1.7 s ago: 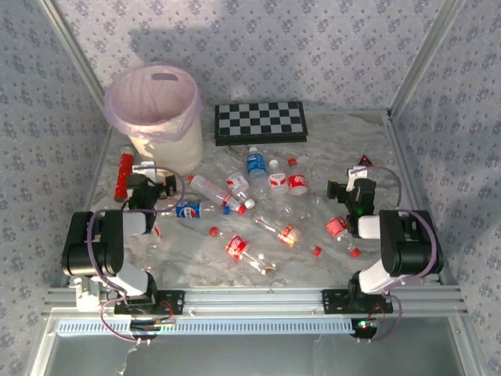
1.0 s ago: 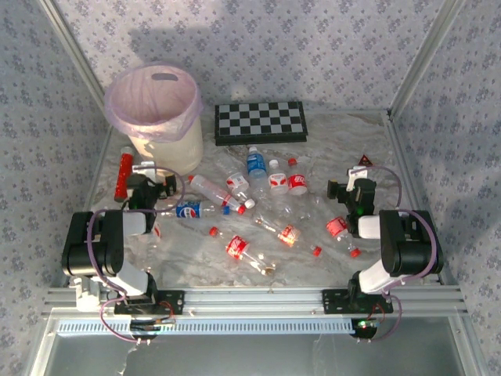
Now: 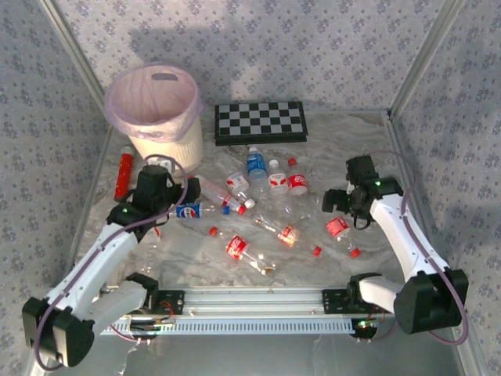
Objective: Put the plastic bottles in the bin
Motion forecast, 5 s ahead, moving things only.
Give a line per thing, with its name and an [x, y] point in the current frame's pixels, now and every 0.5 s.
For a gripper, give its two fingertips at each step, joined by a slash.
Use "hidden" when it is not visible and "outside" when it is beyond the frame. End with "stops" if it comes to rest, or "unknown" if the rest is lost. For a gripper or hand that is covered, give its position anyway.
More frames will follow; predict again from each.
clear bottle with red label and red cap: [335, 224] [337, 223] [339, 217] [310, 201] [281, 193] [269, 189] [241, 157] [148, 83] [149, 90] [160, 107] hidden
robot's left gripper: [167, 186]/[194, 182] [189, 188]/[212, 182] [213, 167]/[232, 160] [239, 171]/[257, 165] [259, 174]/[275, 168] [269, 174]/[278, 171] [255, 145]/[263, 142] [118, 63]/[127, 57] [139, 84]/[149, 80] [165, 114]/[174, 113] [162, 124]/[184, 121]
robot's right gripper: [329, 207]/[359, 213] [326, 223]/[352, 230] [331, 214]/[345, 219] [309, 191]/[317, 194] [272, 196]/[278, 196] [269, 191]/[275, 191] [269, 176]/[290, 176] [293, 188]/[319, 188] [302, 193]/[330, 194] [312, 205]/[340, 210] [314, 218]/[341, 226]

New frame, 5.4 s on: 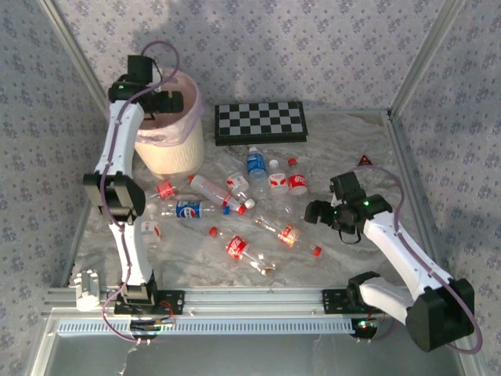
clear cola bottle with red label: [297, 190] [297, 190] [301, 188] [296, 181] [287, 173] [266, 160] [225, 142] [184, 123] [159, 116] [158, 123] [158, 123]
robot's left gripper: [148, 106]/[176, 105] [143, 109]/[173, 109] [212, 170]/[232, 168] [265, 174]/[282, 169] [281, 177]/[294, 173] [281, 162]/[291, 160] [176, 83]/[189, 79] [152, 110]/[164, 108] [162, 136]/[174, 135] [155, 129]/[181, 128] [139, 100]/[171, 103]
robot's right gripper: [310, 216]/[335, 224] [301, 212]/[323, 217] [299, 207]/[313, 210] [305, 196]/[314, 198] [285, 196]/[293, 198] [283, 199]/[303, 201] [295, 211]/[320, 213] [301, 214]/[328, 217] [302, 221]/[329, 224] [298, 239]/[325, 239] [284, 244]/[310, 237]

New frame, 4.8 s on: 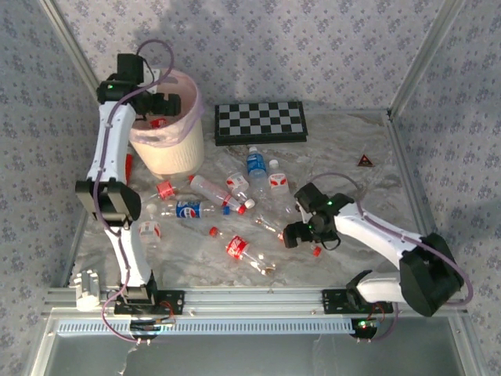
clear bottle with orange label: [285, 233] [284, 229] [283, 222] [282, 179] [277, 175] [278, 171] [246, 137] [179, 98] [149, 84] [154, 87] [157, 84]
robot's left gripper: [146, 107]/[175, 108] [151, 128]/[181, 130] [176, 148]/[202, 146] [233, 159]/[254, 160] [270, 166]/[288, 166] [281, 163]/[290, 162] [255, 133]/[265, 131] [166, 83]/[176, 77] [141, 78]/[152, 72] [147, 78]/[158, 74] [154, 79]/[165, 75]
robot's right gripper: [290, 243]/[317, 238] [284, 242]/[305, 236] [289, 234]/[302, 230] [284, 199]/[295, 200] [277, 194]/[285, 195] [277, 193]/[288, 194] [289, 200]/[310, 203] [302, 201]/[325, 206] [308, 200]/[332, 206] stops

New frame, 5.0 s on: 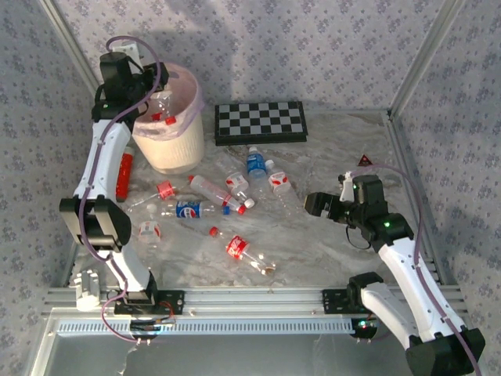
clear bottle with orange label: [157, 84] [159, 81] [155, 79] [148, 73] [152, 84] [168, 108] [174, 112] stops
clear bottle with white cap and red-white label: [283, 190] [283, 190] [283, 190] [283, 190] [283, 190] [283, 190] [283, 190] [282, 189] [281, 188] [283, 179] [282, 170]
robot's left gripper: [154, 78]/[165, 75] [156, 72]/[167, 70] [152, 75]/[162, 71] [137, 54]/[146, 48] [149, 81]/[159, 78] [169, 110]/[180, 109] [159, 111]/[184, 111] [135, 84]/[166, 85] [176, 150]/[199, 147] [207, 171]/[224, 164] [240, 174]/[257, 166]
robot's right gripper: [308, 201]/[332, 207] [308, 203]/[332, 209] [308, 204]/[332, 210] [308, 204]/[332, 211] [309, 205]/[333, 211] [309, 205]/[334, 211] [295, 210]/[319, 209] [278, 206]/[303, 200] [278, 209]/[298, 202] [285, 201]/[298, 197] [284, 198]/[294, 196]

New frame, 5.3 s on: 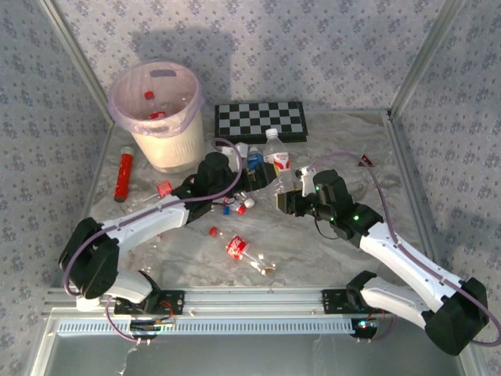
clear bottle with white cap and red-white label: [279, 170] [278, 170] [272, 158] [179, 54] [162, 72] [165, 104] [167, 110] stops
clear cola bottle with red label: [243, 251] [243, 251] [243, 251] [243, 251] [243, 251] [243, 251] [243, 251] [243, 251] [243, 251] [246, 246] [250, 238]
robot's left gripper: [260, 177]/[277, 171] [272, 176]/[282, 173] [267, 164]/[276, 161] [175, 64]/[184, 60] [158, 86]/[168, 83] [160, 114]/[170, 113] [158, 122]/[180, 120] [151, 104]/[178, 102] [139, 94]/[170, 94] [156, 128]/[184, 126] [153, 130]/[181, 128]
robot's right gripper: [278, 197]/[288, 194] [275, 197]/[286, 194] [277, 200]/[301, 194] [286, 203]/[310, 198] [292, 205]/[317, 201] [294, 208]/[319, 204] [294, 209]/[319, 206] [292, 211]/[317, 208] [271, 247]/[290, 232] [259, 271]/[274, 248] [262, 260]/[269, 250]

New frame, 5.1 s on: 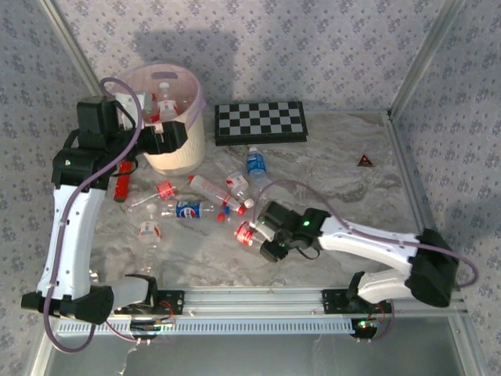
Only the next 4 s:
clear cola bottle with red label: [250, 237] [283, 173] [276, 166] [274, 157] [243, 130] [167, 76] [153, 82] [159, 99] [167, 108]
robot's left gripper: [156, 131]/[184, 129] [221, 162]/[245, 163] [267, 167]/[289, 167] [274, 164]/[287, 165] [243, 120]/[255, 120] [160, 73]/[174, 71] [141, 78]/[156, 77] [156, 110]/[168, 110] [153, 113]/[178, 114]
robot's right gripper: [266, 252]/[273, 242] [286, 197]/[296, 193] [278, 190]/[287, 187] [276, 189]/[288, 185] [284, 199]/[308, 192] [289, 204]/[314, 198] [290, 207]/[316, 201] [293, 209]/[319, 202] [293, 209]/[319, 204]

